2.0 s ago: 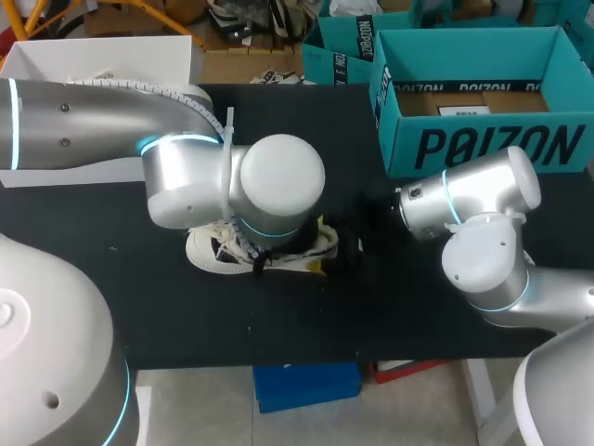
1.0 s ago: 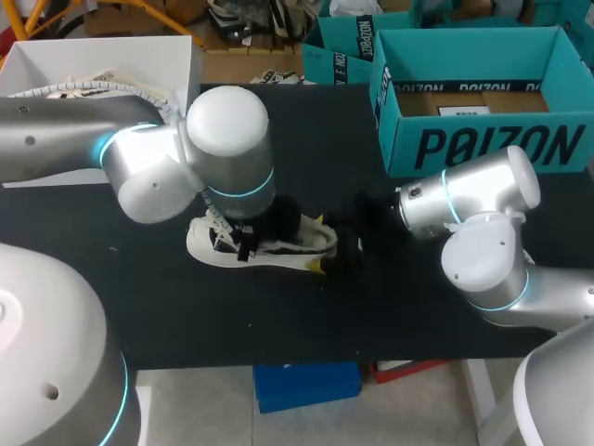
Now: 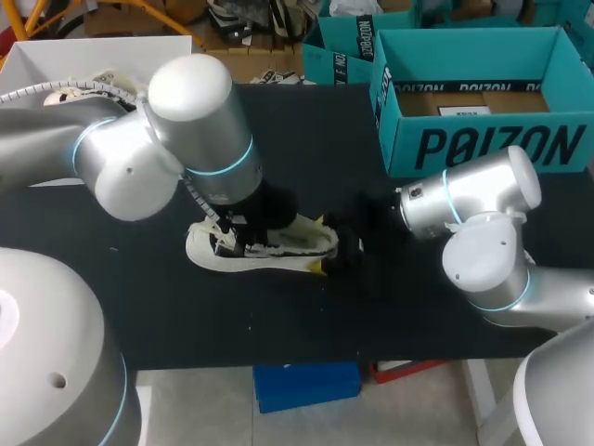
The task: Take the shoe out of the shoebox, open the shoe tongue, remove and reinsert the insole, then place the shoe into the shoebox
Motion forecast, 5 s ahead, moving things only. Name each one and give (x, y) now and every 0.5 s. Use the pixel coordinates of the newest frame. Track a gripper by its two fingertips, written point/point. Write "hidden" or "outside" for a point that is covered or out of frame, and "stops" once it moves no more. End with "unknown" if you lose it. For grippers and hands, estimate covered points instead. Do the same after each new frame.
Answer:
blue and white insole: (268, 243) (268, 242) (271, 239) (272, 238) (272, 241) (272, 241) (273, 241) (276, 240) (284, 238) (298, 222) (296, 216)
robot's left gripper: (264, 248)/(264, 248) (262, 240)/(262, 240) (263, 235)/(263, 236) (263, 237)/(262, 242) (299, 235)/(295, 249) (311, 241)/(307, 253) (313, 242)/(310, 254) (314, 247)/(313, 249) (310, 247)/(309, 248) (316, 215)/(315, 217) (301, 197)/(300, 199)

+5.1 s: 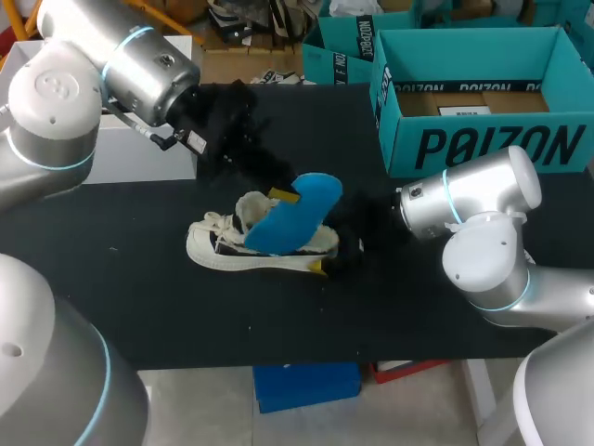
blue and white insole: (294, 216) (293, 215) (299, 203) (304, 191) (308, 177) (309, 161) stops
robot's left gripper: (300, 198)/(299, 199) (300, 194)/(299, 195) (297, 168)/(296, 170) (287, 151)/(286, 152) (287, 136)/(286, 138) (287, 118)/(286, 119) stops
robot's right gripper: (307, 267)/(309, 236) (307, 267)/(309, 236) (307, 267)/(309, 236) (307, 267)/(309, 236) (307, 267)/(309, 236) (307, 267)/(309, 236) (307, 267)/(309, 236) (319, 264)/(319, 228) (325, 247)/(323, 211) (322, 241)/(321, 204) (313, 240)/(311, 203)

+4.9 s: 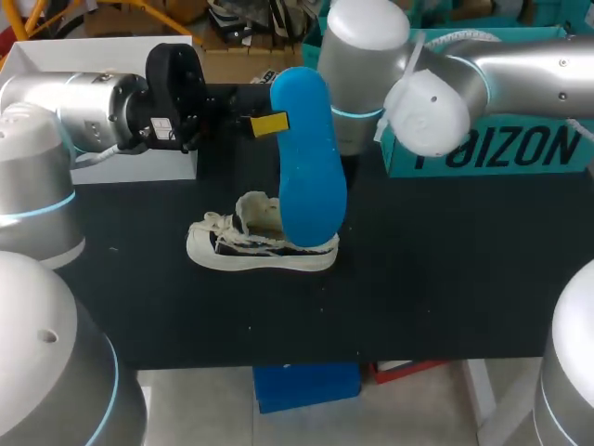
robot's right gripper: (316, 240)/(314, 203) (310, 239)/(307, 203) (305, 237)/(304, 200) (317, 240)/(318, 203) (322, 250)/(324, 212) (323, 259)/(326, 222) (323, 263)/(326, 227) (325, 266)/(327, 228) (323, 242)/(322, 207) (305, 234)/(305, 200) (288, 234)/(288, 201)

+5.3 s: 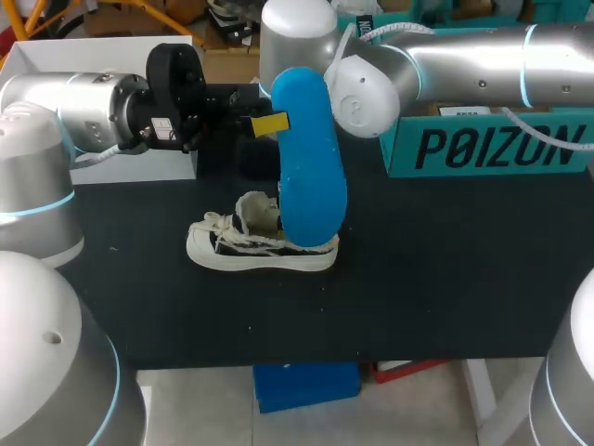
black and white canvas sneaker: (263, 239) (264, 235) (265, 232) (274, 222) (307, 191) (309, 184) (296, 196) (289, 212) (286, 226) (291, 230) (291, 230)
robot's right gripper: (281, 234)/(281, 202) (278, 229)/(278, 214) (278, 221)/(278, 221) (289, 204)/(289, 204) (323, 168)/(323, 167) (323, 168)/(323, 168) (305, 192)/(306, 192) (301, 216)/(301, 216) (304, 228)/(304, 228) (300, 225)/(324, 225) (315, 204)/(362, 214)

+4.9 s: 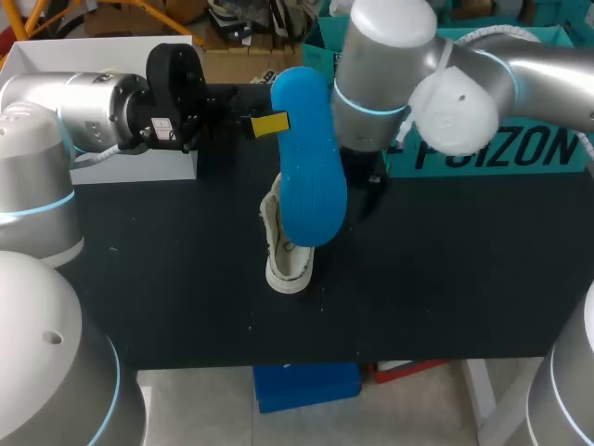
blue and white insole: (309, 159) (309, 159) (309, 159) (309, 159) (309, 159) (309, 159) (309, 155) (309, 150) (305, 149) (299, 155) (290, 180)
robot's left gripper: (288, 117)/(287, 118) (288, 117)/(287, 118) (288, 117)/(287, 118) (288, 117)/(287, 118) (288, 117)/(287, 118) (288, 117)/(287, 118) (288, 117)/(287, 118) (291, 122)/(290, 124) (286, 147)/(285, 150) (288, 148)/(288, 150) (263, 215)/(263, 217)
robot's right gripper: (310, 209)/(357, 216) (331, 187)/(374, 203) (339, 186)/(375, 207) (339, 181)/(372, 205) (340, 169)/(364, 197) (340, 166)/(353, 198) (346, 161)/(350, 191) stops

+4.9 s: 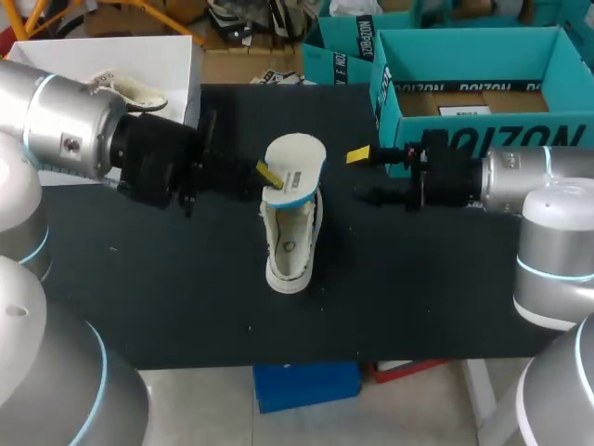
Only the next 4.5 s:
blue and white insole: (294, 170) (273, 221) (251, 272) (263, 242) (276, 215) stops
robot's left gripper: (275, 194)/(275, 196) (232, 292)/(232, 293) (245, 313)/(244, 314) (259, 281)/(258, 282) (271, 255)/(270, 256) stops
robot's right gripper: (346, 160)/(351, 191) (346, 160)/(351, 191) (346, 160)/(351, 191) (346, 160)/(350, 191) (346, 160)/(350, 191) (346, 160)/(351, 191) (333, 164)/(339, 194) (299, 177)/(310, 207) (280, 194)/(287, 214) (277, 205)/(277, 206)

